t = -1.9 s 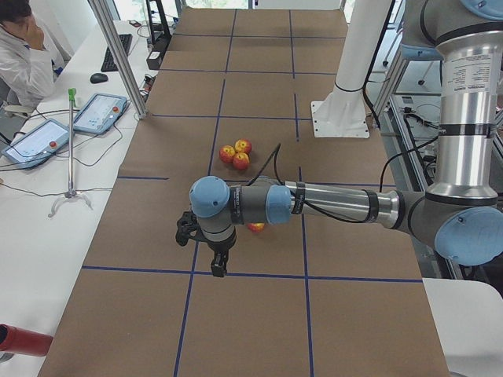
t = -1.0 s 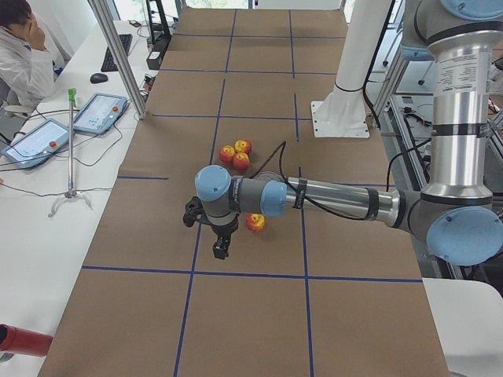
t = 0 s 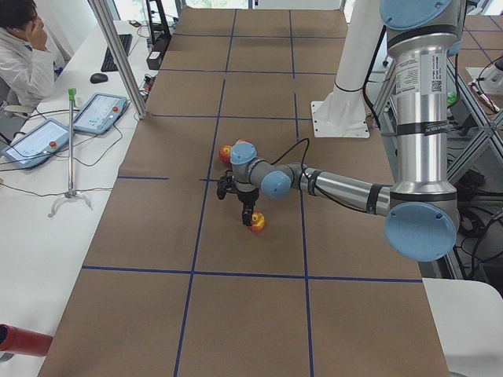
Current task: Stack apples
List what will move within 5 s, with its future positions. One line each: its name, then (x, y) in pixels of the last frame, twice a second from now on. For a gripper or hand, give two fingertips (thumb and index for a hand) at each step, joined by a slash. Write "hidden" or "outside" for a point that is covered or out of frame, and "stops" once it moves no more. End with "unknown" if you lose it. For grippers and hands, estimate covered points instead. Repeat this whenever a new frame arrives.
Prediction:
red-yellow apple: (255, 221) (255, 221) (255, 221) (255, 221) (255, 221) (255, 218) (252, 201) (242, 168) (233, 145) (239, 144) (239, 144)
black robot gripper: (247, 225)/(250, 214) (249, 227)/(252, 216) (251, 229)/(254, 217) (253, 231)/(256, 219) (253, 232)/(257, 219) (251, 227)/(256, 215) (249, 211)/(252, 199) (241, 176)/(241, 166) (235, 154)/(232, 144) (243, 152)/(237, 144) (243, 152)/(237, 144)

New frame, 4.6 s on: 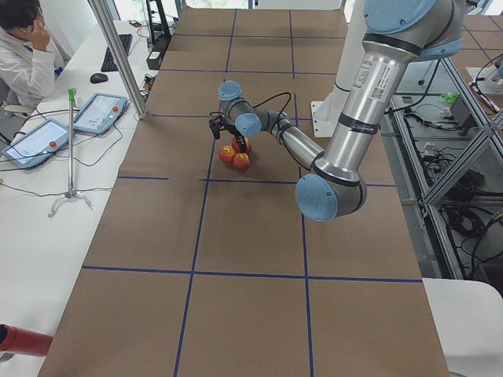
black robot gripper: (244, 152)/(238, 144) (243, 152)/(237, 144) (242, 152)/(235, 145) (242, 153)/(235, 146) (241, 149)/(236, 142) (238, 140)/(238, 134) (230, 166)/(232, 160) (217, 231)/(220, 226) (213, 272)/(216, 267) (219, 279)/(222, 274) (226, 282)/(228, 276)
seated person's hand: (30, 29)/(38, 16) (30, 29)/(38, 16) (30, 29)/(38, 16) (30, 29)/(38, 16) (29, 29)/(37, 16) (28, 28)/(36, 15) (26, 28)/(32, 16) (24, 29)/(28, 18) stops

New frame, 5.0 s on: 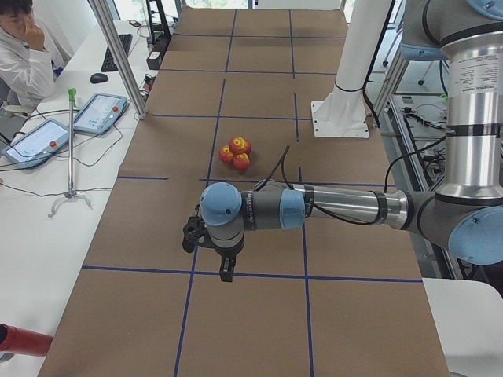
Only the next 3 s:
black robot gripper: (226, 282)/(228, 276) (226, 280)/(227, 275) (225, 279)/(226, 273) (224, 277)/(226, 272) (222, 276)/(224, 271) (220, 274)/(222, 269) (218, 273)/(220, 268)
seated person's hand: (24, 29)/(26, 18) (26, 30)/(29, 20) (28, 32)/(32, 23) (31, 33)/(34, 25) (29, 32)/(33, 24) stops

